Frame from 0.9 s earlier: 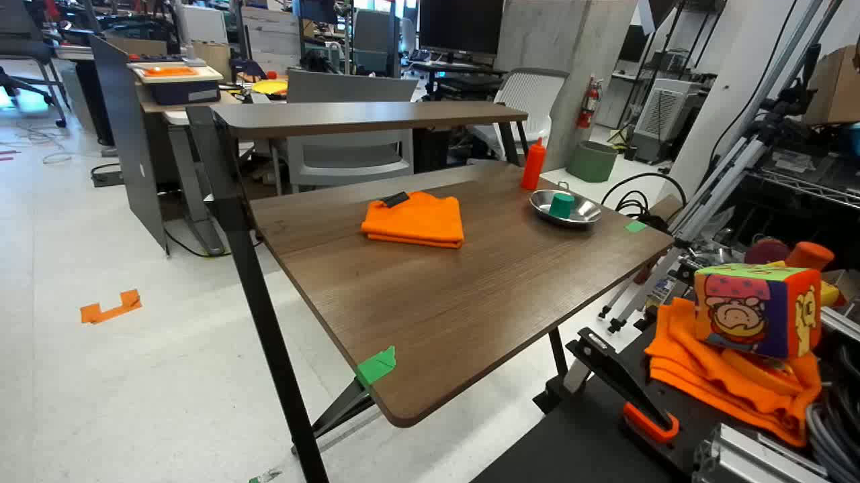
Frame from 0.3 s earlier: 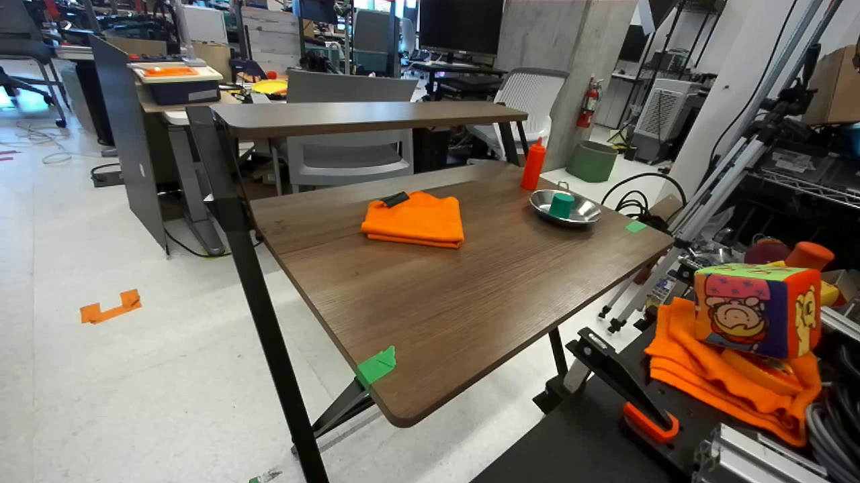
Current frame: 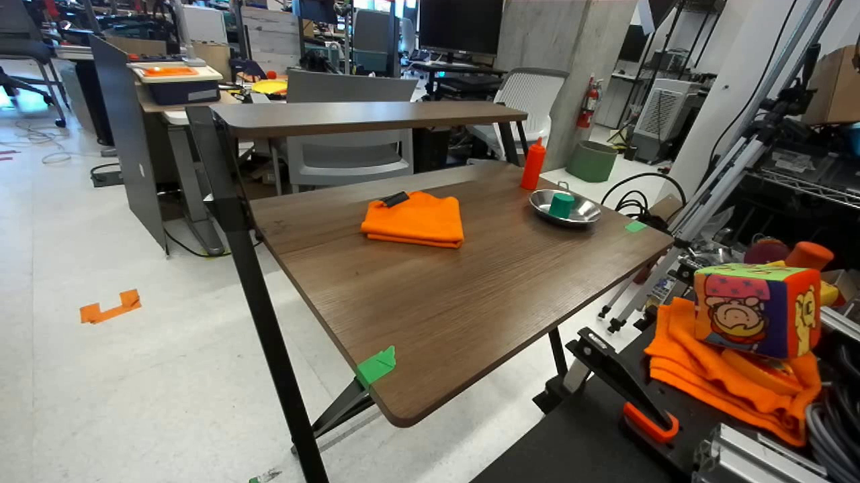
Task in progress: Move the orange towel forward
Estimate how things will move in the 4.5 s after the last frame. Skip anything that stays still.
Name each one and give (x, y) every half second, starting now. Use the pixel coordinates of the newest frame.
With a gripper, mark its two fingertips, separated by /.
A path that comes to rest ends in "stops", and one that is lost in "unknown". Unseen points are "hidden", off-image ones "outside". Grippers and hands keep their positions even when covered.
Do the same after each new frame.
folded orange towel: (414, 220) (414, 220) (414, 220) (414, 220) (414, 220) (411, 222) (406, 225) (431, 244) (461, 266) (490, 288)
black robot gripper: outside outside (464, 43)/(536, 58) (417, 90)/(483, 104) (399, 154)/(460, 164) (392, 191)/(450, 198) (385, 219)/(441, 223) (401, 236)/(455, 225) (421, 252)/(473, 222) (441, 267)/(491, 220)

